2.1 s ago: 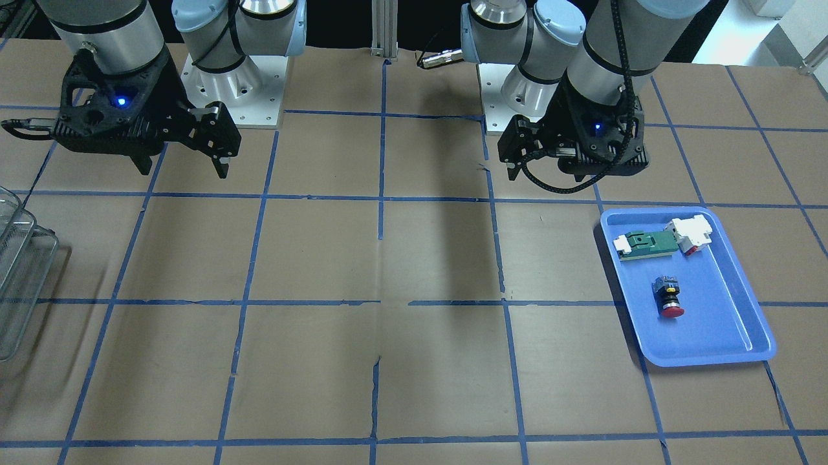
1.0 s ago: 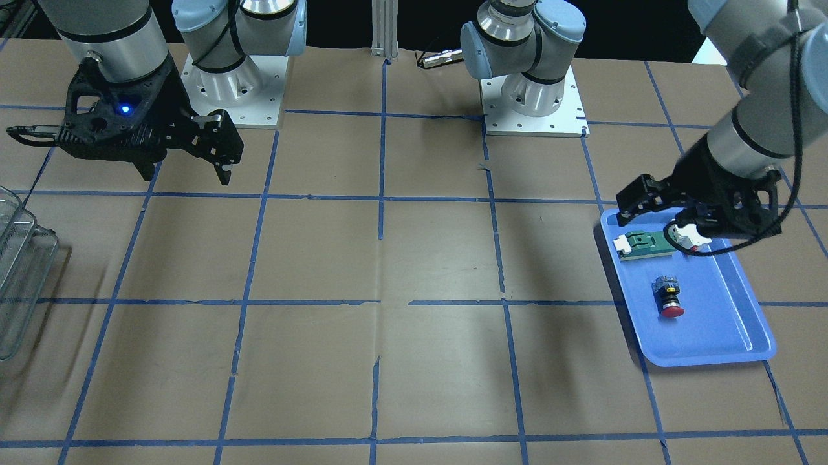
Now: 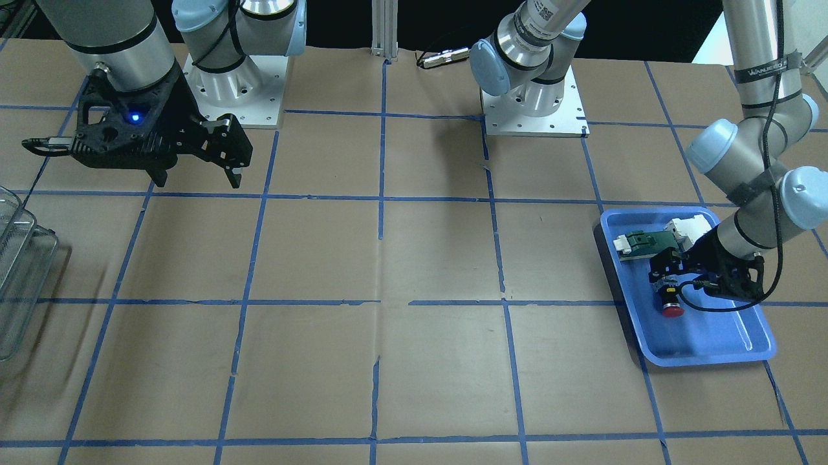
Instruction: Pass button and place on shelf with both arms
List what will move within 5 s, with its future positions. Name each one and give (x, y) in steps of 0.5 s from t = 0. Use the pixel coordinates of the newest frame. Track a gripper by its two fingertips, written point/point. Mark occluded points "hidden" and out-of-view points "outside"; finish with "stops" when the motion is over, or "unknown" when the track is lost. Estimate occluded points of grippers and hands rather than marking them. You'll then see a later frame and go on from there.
red push button with black body: (669, 296) (671, 297) (673, 299) (622, 286) (500, 246) (378, 206) (305, 174) (269, 149) (243, 131) stops
robot's left gripper: (692, 287)/(651, 281) (678, 291)/(649, 287) (677, 293)/(662, 290) (656, 299)/(640, 289) (535, 287)/(523, 270) (394, 240)/(390, 220) (301, 184)/(302, 164) (264, 164)/(268, 145) (262, 164)/(266, 145) stops
robot's right gripper: (235, 185)/(166, 183) (233, 186)/(168, 185) (222, 189)/(174, 191) (231, 185)/(168, 189) (234, 182)/(164, 186) (214, 176)/(143, 195) (164, 151)/(108, 200) (182, 105)/(147, 163) (188, 88)/(163, 144) (200, 89)/(178, 145) (229, 87)/(213, 143)

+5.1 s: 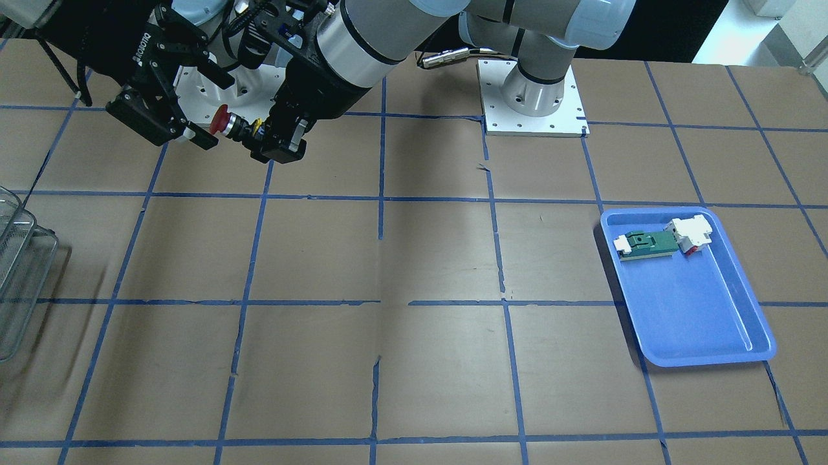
red push button with black body: (237, 127) (235, 121) (234, 117) (233, 113) (234, 110) (236, 107) (237, 105) hidden hidden hidden hidden
robot's left gripper: (256, 160)/(260, 141) (253, 155)/(258, 136) (252, 151)/(257, 132) (252, 148)/(257, 129) (252, 146)/(257, 127) (253, 142)/(260, 116) (277, 154)/(286, 104) (378, 186)/(365, 136) (495, 229)/(454, 185) (588, 217)/(529, 190) (615, 198)/(551, 189)
robot's right gripper: (232, 87)/(216, 143) (238, 89)/(223, 145) (240, 86)/(224, 142) (245, 84)/(229, 139) (248, 104)/(241, 129) (248, 104)/(242, 126) (228, 113)/(220, 136) (58, 220)/(44, 241) outside outside outside

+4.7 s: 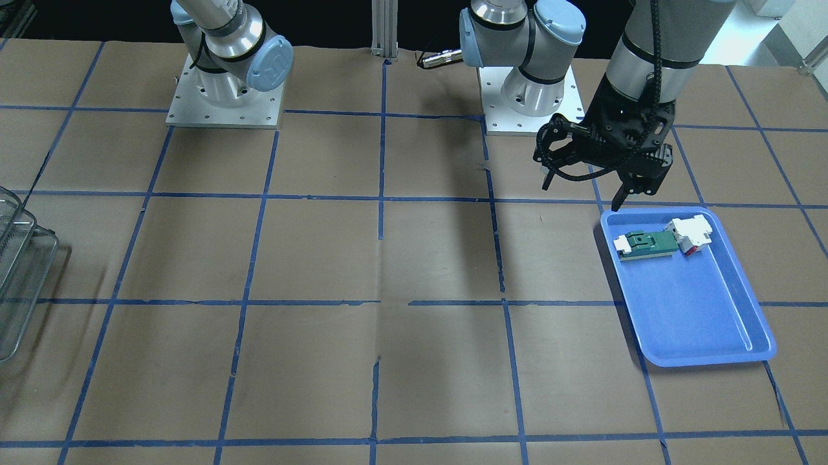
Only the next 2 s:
robot's left gripper: (608, 209)/(546, 190) (611, 189)/(548, 184) (583, 179)/(523, 182) (567, 174)/(508, 176) (568, 175)/(508, 174)
robot's right gripper: outside outside (51, 186)/outside (205, 167)/(133, 182) (225, 183)/(156, 181)

